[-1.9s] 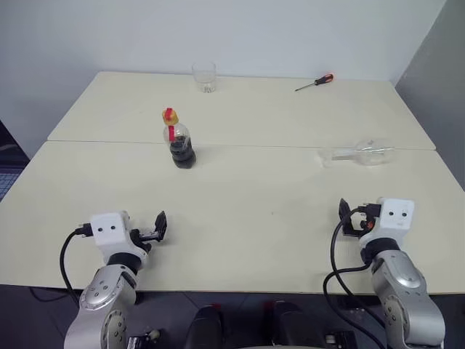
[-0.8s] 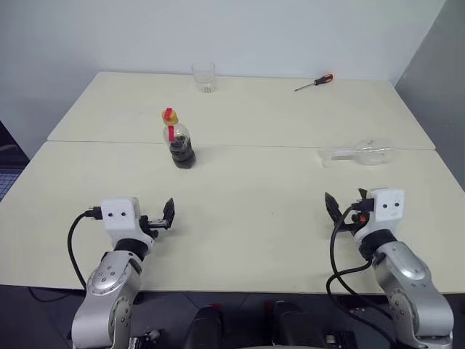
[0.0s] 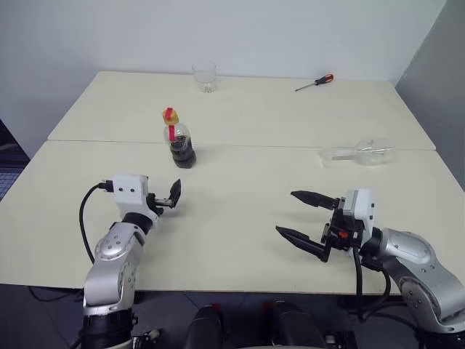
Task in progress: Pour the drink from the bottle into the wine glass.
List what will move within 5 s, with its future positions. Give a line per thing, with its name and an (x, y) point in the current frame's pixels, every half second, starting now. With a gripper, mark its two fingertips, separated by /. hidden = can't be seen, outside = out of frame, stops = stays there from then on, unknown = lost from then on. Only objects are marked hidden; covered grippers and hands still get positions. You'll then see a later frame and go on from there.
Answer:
plastic bottle of dark drink: (179, 142) (179, 142) (179, 142) (179, 142) (179, 142) (179, 142) (184, 142) (198, 147) (238, 168) (239, 174) (239, 177)
yellow bottle cap with red tape: (169, 115) (169, 115) (169, 115) (169, 115) (169, 115) (169, 115) (174, 116) (193, 120) (237, 137) (238, 141) (239, 146)
left gripper: (138, 180)/(179, 178) (140, 167)/(179, 165) (155, 155)/(193, 156) (162, 142)/(198, 143) (165, 138)/(200, 138) (166, 135)/(201, 135) (170, 132)/(197, 132) (190, 136)/(215, 140) (245, 159)/(256, 172) (250, 161)/(260, 174) (252, 164)/(262, 177)
right gripper: (275, 227)/(291, 193) (275, 216)/(291, 183) (273, 209)/(291, 177) (272, 206)/(291, 175) (271, 204)/(291, 173) (270, 200)/(291, 171) (270, 198)/(291, 169) (266, 184)/(287, 156) (226, 153)/(244, 128) (221, 148)/(238, 126) (220, 141)/(230, 127)

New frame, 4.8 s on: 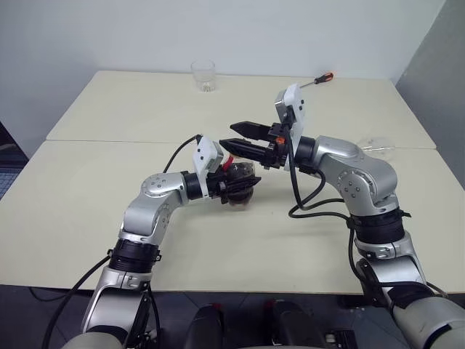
plastic bottle of dark drink: (239, 177) (240, 177) (240, 177) (243, 186) (245, 196) (246, 224) (242, 220) (235, 195) (234, 184) (237, 182) (237, 187)
yellow bottle cap with red tape: (238, 145) (239, 146) (240, 146) (243, 156) (246, 167) (246, 196) (239, 192) (231, 165) (231, 153) (235, 151) (235, 157)
left gripper: (252, 164)/(262, 177) (253, 164)/(263, 177) (254, 164)/(264, 177) (258, 176)/(267, 190) (263, 187)/(270, 203) (266, 216)/(271, 236) (264, 211)/(269, 231) (251, 184)/(260, 200) (246, 171)/(257, 186) (248, 169)/(260, 184) (251, 175)/(261, 190)
right gripper: (219, 142)/(230, 127) (221, 140)/(230, 127) (223, 139)/(231, 127) (226, 155)/(230, 141) (229, 172)/(228, 156) (231, 213)/(221, 191) (238, 221)/(226, 184) (227, 177)/(233, 137) (215, 151)/(228, 123) (211, 147)/(218, 135) (212, 155)/(215, 141)

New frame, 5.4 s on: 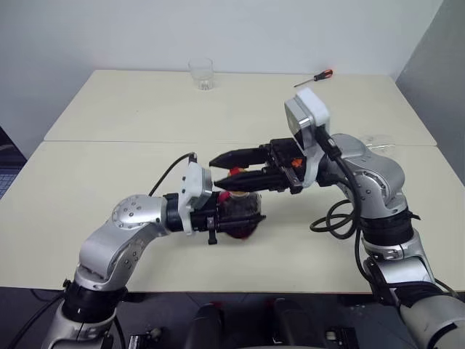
plastic bottle of dark drink: (239, 207) (244, 222) (237, 197) (233, 177) (233, 170) stops
yellow bottle cap with red tape: (238, 178) (241, 192) (233, 167) (230, 146) (230, 139) (226, 135) (226, 134) (227, 133) (227, 134) (227, 135) (244, 190)
left gripper: (259, 198)/(267, 217) (267, 213)/(272, 233) (253, 187)/(263, 204) (244, 165)/(257, 179) (243, 158)/(256, 171) (240, 155)/(254, 168) stops
right gripper: (214, 183)/(209, 164) (223, 222)/(201, 174) (223, 189)/(218, 145) (218, 157)/(229, 118) (216, 137)/(235, 102) (245, 135)/(262, 101) (229, 145)/(242, 109) (221, 144)/(236, 109) (233, 146)/(248, 113) (238, 151)/(250, 117) (240, 150)/(253, 118)

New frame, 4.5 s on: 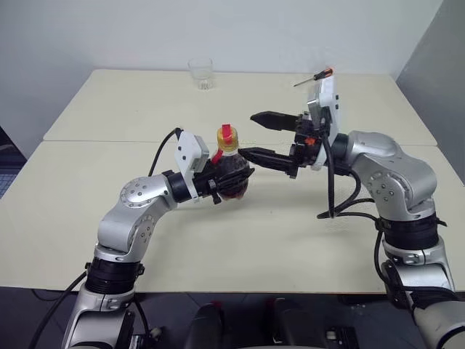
plastic bottle of dark drink: (231, 167) (231, 167) (231, 167) (230, 166) (225, 165) (220, 164) (180, 158) (126, 147) (115, 148) (118, 151) (115, 153)
yellow bottle cap with red tape: (227, 135) (244, 190) (260, 246) (253, 276) (259, 259) (265, 241) stops
left gripper: (242, 155)/(255, 169) (242, 155)/(255, 168) (242, 154)/(254, 168) (241, 154)/(253, 167) (234, 153)/(248, 165) (228, 151)/(244, 163) (179, 146)/(200, 153) (113, 136)/(141, 137) (100, 136)/(128, 136) (102, 141)/(133, 140) (108, 147)/(145, 148)
right gripper: (238, 151)/(250, 117) (240, 150)/(253, 118) (243, 150)/(256, 119) (245, 153)/(259, 123) (248, 162)/(259, 131) (250, 171)/(260, 139) (239, 180)/(249, 147) (219, 168)/(237, 138) (214, 167)/(235, 139) (215, 166)/(236, 139) (220, 165)/(242, 141)

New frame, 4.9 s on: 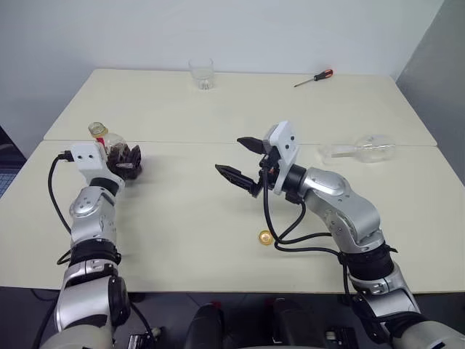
clear wine glass: (360, 150) (360, 150) (360, 150) (360, 150) (360, 150) (360, 150) (360, 150) (359, 148) (347, 127) (247, 113) (218, 135)
left gripper: (101, 145)/(138, 145) (138, 154)/(173, 160) (176, 164)/(207, 175) (207, 175)/(234, 194) (222, 175)/(243, 199) (225, 170)/(246, 196) (227, 166)/(247, 190) (227, 165)/(247, 190) (224, 167)/(245, 190) (179, 182)/(206, 202) (142, 214)/(178, 228)
right gripper: (215, 165)/(237, 140) (238, 167)/(261, 147) (260, 169)/(285, 154) (291, 163)/(315, 156) (325, 156)/(335, 146) (343, 163)/(341, 144) (346, 159)/(343, 137) (344, 152)/(341, 143) (325, 142)/(331, 135) (238, 137)/(249, 136) (214, 154)/(225, 152)

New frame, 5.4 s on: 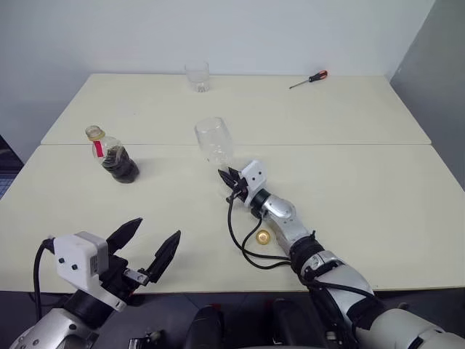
clear wine glass: (219, 153) (222, 145) (203, 145) (196, 149) (189, 154) (185, 156) (185, 156) (186, 155) (186, 155) (185, 155) (184, 160)
left gripper: (142, 218)/(180, 230) (145, 214)/(183, 227) (147, 204)/(185, 219) (149, 203)/(185, 217) (150, 202)/(186, 216) (150, 203)/(185, 216) (155, 205)/(190, 218) (160, 207)/(194, 220) (161, 204)/(195, 217) stops
right gripper: (218, 169)/(227, 167) (222, 161)/(230, 158) (211, 174)/(233, 159) (217, 169)/(238, 150) (223, 164)/(242, 142) (223, 166)/(239, 142) (211, 168)/(223, 144) (199, 170)/(208, 145) (205, 172)/(213, 146) (209, 168)/(215, 142) (193, 161)/(201, 136)

